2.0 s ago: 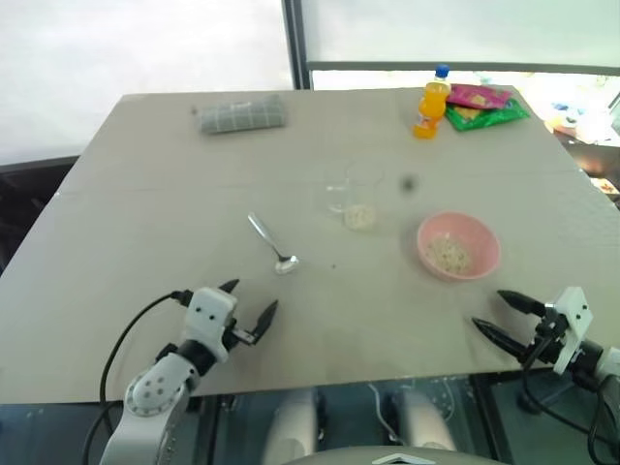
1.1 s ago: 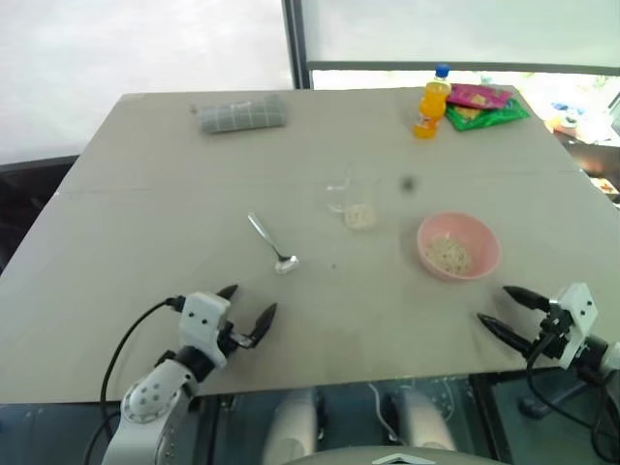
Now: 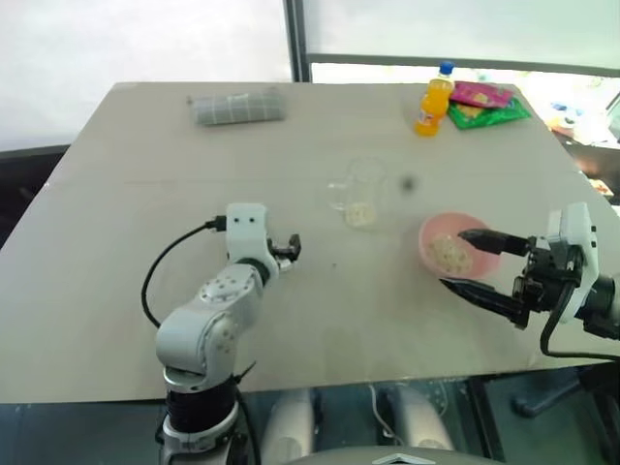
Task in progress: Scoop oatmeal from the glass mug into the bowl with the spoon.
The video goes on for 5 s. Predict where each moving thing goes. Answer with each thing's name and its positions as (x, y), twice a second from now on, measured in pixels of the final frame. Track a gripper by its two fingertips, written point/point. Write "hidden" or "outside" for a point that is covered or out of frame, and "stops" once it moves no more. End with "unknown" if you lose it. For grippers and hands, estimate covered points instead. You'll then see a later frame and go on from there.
metal spoon: (273, 246) (273, 246) hidden (253, 223) (301, 180) (326, 196) (346, 209) (385, 190) (458, 159) (468, 156) (476, 162)
glass mug: (359, 197) (356, 198) (345, 199) (345, 198) (355, 195) (352, 195) (350, 194) (350, 194) (350, 194) (353, 194) (356, 194)
left gripper: (254, 231)/(295, 235) (248, 244)/(279, 246) (235, 252)/(249, 253) (247, 231)/(253, 232) (289, 190)/(296, 194) (312, 206)/(318, 213) (325, 212)/(339, 232) (298, 203)/(328, 229) (277, 193)/(306, 209) (301, 180)/(327, 197) (314, 171)/(340, 189)
right gripper: (439, 279)/(457, 233) (444, 263)/(466, 222) (442, 247)/(466, 210) (410, 229)/(433, 197) (358, 196)/(381, 175) (353, 182)/(367, 170) (350, 171)/(356, 167) (402, 144)/(407, 140) (484, 112)/(489, 108) (494, 111)/(499, 108) (503, 118)/(508, 115)

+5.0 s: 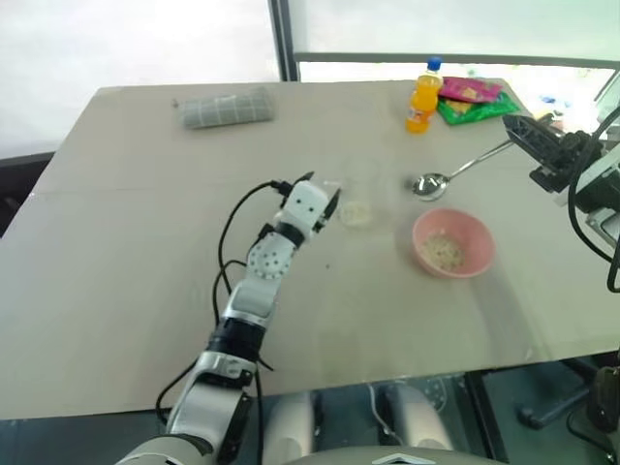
metal spoon: (476, 162) (457, 162) (435, 161) (412, 160) (403, 173) (401, 173) (440, 158) (449, 169) (463, 168) (504, 168) (506, 200)
glass mug: (356, 194) (362, 194) (367, 194) (371, 195) (373, 198) (374, 201) (384, 201) (395, 205) (396, 205) (392, 204) (382, 201)
left gripper: (314, 171)/(340, 189) (327, 171)/(343, 183) (335, 168)/(346, 177) (344, 166)/(349, 171) (346, 170)/(351, 176) (345, 175)/(350, 180) (353, 177)/(357, 183) (365, 182)/(370, 189) (365, 182)/(370, 189) (363, 180)/(368, 187) (352, 177)/(356, 184)
right gripper: (503, 118)/(508, 115) (479, 120)/(484, 117) (449, 121)/(455, 118) (419, 122)/(425, 119) (409, 138)/(415, 135) (411, 138)/(417, 135) (454, 128)/(459, 124) (479, 141)/(482, 137) (495, 144)/(500, 139) (541, 146)/(544, 140) (535, 171)/(540, 167)

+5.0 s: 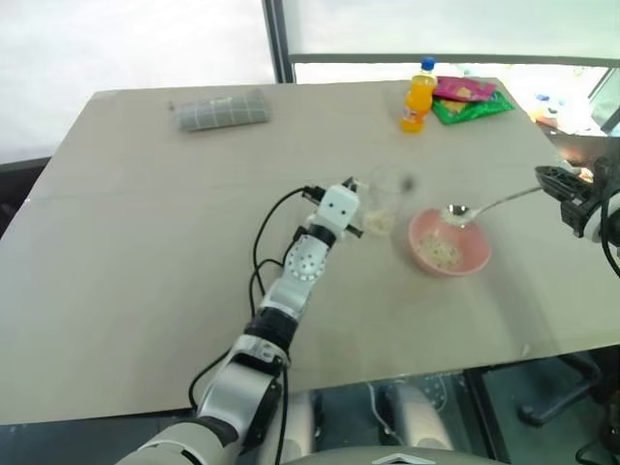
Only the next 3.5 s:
metal spoon: (506, 200) (489, 199) (480, 109) (422, 151) (387, 179) (375, 197) stops
glass mug: (382, 201) (385, 203) (382, 202) (371, 200) (364, 199) stops
left gripper: (352, 177)/(356, 184) (353, 182)/(357, 188) (350, 183)/(355, 189) (339, 182)/(345, 188) (329, 181)/(339, 188) (322, 181)/(342, 189) (315, 204)/(336, 215) (254, 271)/(291, 283)
right gripper: (535, 171)/(540, 167) (491, 163)/(497, 159) (497, 64)/(504, 60) (430, 110)/(436, 106) (397, 124)/(405, 121) (400, 104)/(412, 101) (442, 131)/(473, 124) (480, 267)/(510, 250)

